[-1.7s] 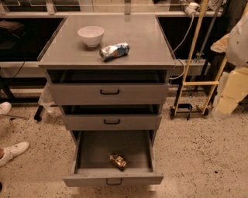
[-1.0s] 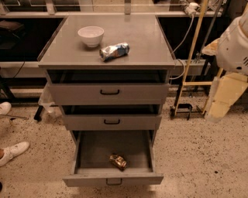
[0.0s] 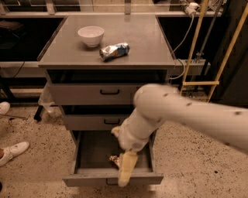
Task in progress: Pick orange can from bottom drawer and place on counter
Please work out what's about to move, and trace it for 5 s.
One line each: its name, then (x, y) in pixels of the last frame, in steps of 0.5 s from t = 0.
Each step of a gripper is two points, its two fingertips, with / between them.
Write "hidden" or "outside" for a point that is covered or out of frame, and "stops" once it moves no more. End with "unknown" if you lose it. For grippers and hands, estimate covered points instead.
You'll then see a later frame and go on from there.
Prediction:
robot gripper: (122, 185)/(112, 131) (108, 195)/(99, 155) (109, 194)/(102, 157) (116, 189)/(114, 148) (124, 183)/(126, 139) (128, 166)/(136, 128) (127, 164)/(136, 127) (122, 154)/(137, 124) (120, 152)/(136, 124) (116, 153)/(131, 126) (108, 152)/(123, 130)

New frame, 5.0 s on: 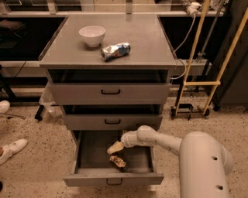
crushed orange can: (118, 162) (118, 162) (118, 162) (118, 162) (118, 162) (118, 162) (118, 162) (118, 160) (120, 153) (121, 147) (123, 145)
robot gripper: (108, 152)/(123, 130) (108, 154)/(124, 133) (108, 158)/(124, 137) (108, 164)/(123, 143) (108, 169)/(122, 148) (108, 168)/(119, 152) (108, 167)/(117, 155) (109, 163)/(116, 155) (112, 156)/(118, 148) (114, 149)/(120, 141) (116, 147)/(121, 139)

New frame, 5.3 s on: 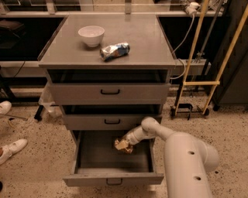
crushed orange can: (124, 146) (141, 134) (155, 129) (156, 128) (164, 122) (174, 116) (180, 114) (185, 88) (187, 61) (177, 37) (157, 31)
robot gripper: (116, 148)/(122, 140) (133, 134)/(139, 127) (146, 128)/(153, 120) (147, 127)/(154, 119) (154, 121)/(164, 111) (163, 114)/(175, 103) (168, 112)/(181, 100) (172, 87)/(184, 75) (174, 59)/(186, 48) (165, 36)/(176, 26) (144, 30)/(154, 20)

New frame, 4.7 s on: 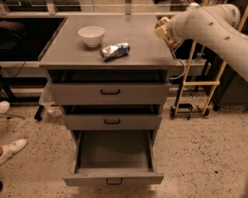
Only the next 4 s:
crushed orange can: (168, 32) (151, 30) (147, 35) (148, 41) (148, 41) (148, 42) stops
robot gripper: (155, 32)/(165, 22) (139, 29)/(148, 19) (135, 34)/(144, 25) (136, 41)/(145, 31) (136, 41)/(145, 31) (135, 44)/(147, 29) (132, 48)/(152, 26) (133, 50)/(158, 23) (140, 51)/(165, 21)

